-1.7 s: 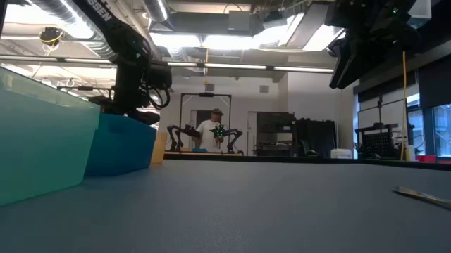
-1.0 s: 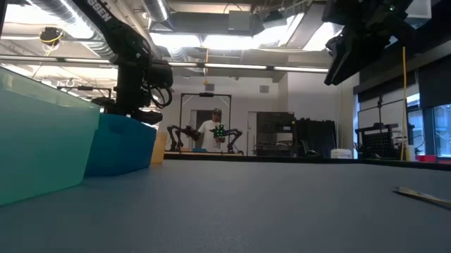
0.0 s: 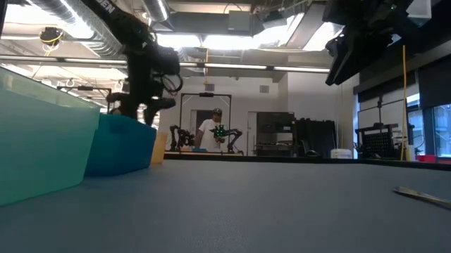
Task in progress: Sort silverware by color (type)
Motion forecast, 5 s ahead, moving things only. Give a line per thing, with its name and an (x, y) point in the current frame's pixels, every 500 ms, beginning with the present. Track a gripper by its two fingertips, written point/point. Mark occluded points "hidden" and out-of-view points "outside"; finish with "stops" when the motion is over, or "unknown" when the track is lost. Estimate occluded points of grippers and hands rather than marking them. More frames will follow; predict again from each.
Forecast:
robot's left gripper: (136, 131)/(146, 133) (187, 102)/(197, 100) (195, 63)/(208, 52) (194, 9)/outside (192, 2)/outside stops
robot's right gripper: (333, 84)/(327, 84) (359, 68)/(347, 75) outside outside/(431, 71) outside/(424, 117) outside/(447, 164) outside outside outside outside outside

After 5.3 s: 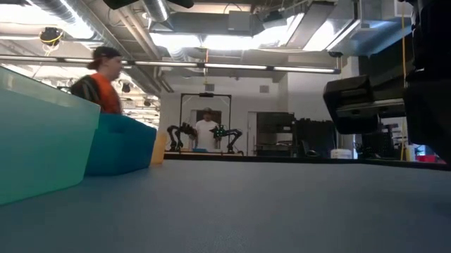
gold table knife: hidden (402, 207) (338, 192) (297, 182) (297, 183) (297, 183) (297, 183) (297, 183) (297, 183) (298, 186) (302, 201)
robot's left gripper: (194, 3)/outside (194, 3)/outside (194, 3)/outside (212, 31)/(228, 6) (216, 80)/(235, 60) (241, 124)/(265, 105) (278, 149)/(308, 136) (286, 159)/(317, 149) (270, 182)/(300, 178) (279, 163)/(310, 155) (288, 195)/(322, 195)
robot's right gripper: outside outside (341, 164)/(340, 164) (327, 163)/(326, 163) stops

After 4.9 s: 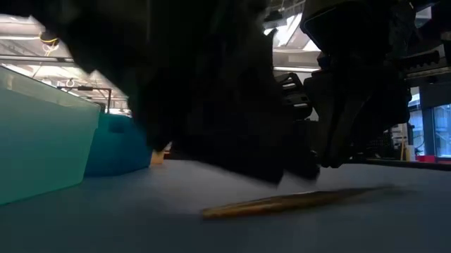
gold table knife: (299, 201) (317, 199) (317, 199) (316, 199) (314, 197) (314, 190) (306, 150) (291, 74) (317, 6) (207, 7) (92, 22)
robot's left gripper: (283, 171)/(315, 165) (292, 202)/(326, 205) (286, 211)/(311, 222) (284, 218)/(294, 224) (285, 220)/(288, 222) (293, 193)/(296, 193) (301, 160)/(305, 159) (281, 74)/(284, 72) outside outside outside
robot's right gripper: (326, 162)/(325, 162) (326, 162)/(325, 162) (329, 122)/(328, 122) (342, 21)/(341, 21) outside stops

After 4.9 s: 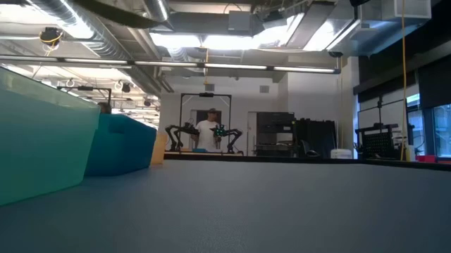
gold table knife: (113, 11) (28, 53) hidden hidden hidden hidden hidden hidden hidden hidden hidden

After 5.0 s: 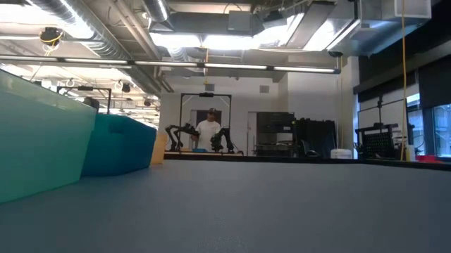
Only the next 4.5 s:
robot's left gripper: outside outside outside outside (98, 1)/(98, 1) (109, 31)/(109, 31) (113, 52)/(113, 52) stops
robot's right gripper: outside outside outside outside outside (376, 13)/(375, 13) (367, 44)/(366, 44) (362, 62)/(362, 62) stops

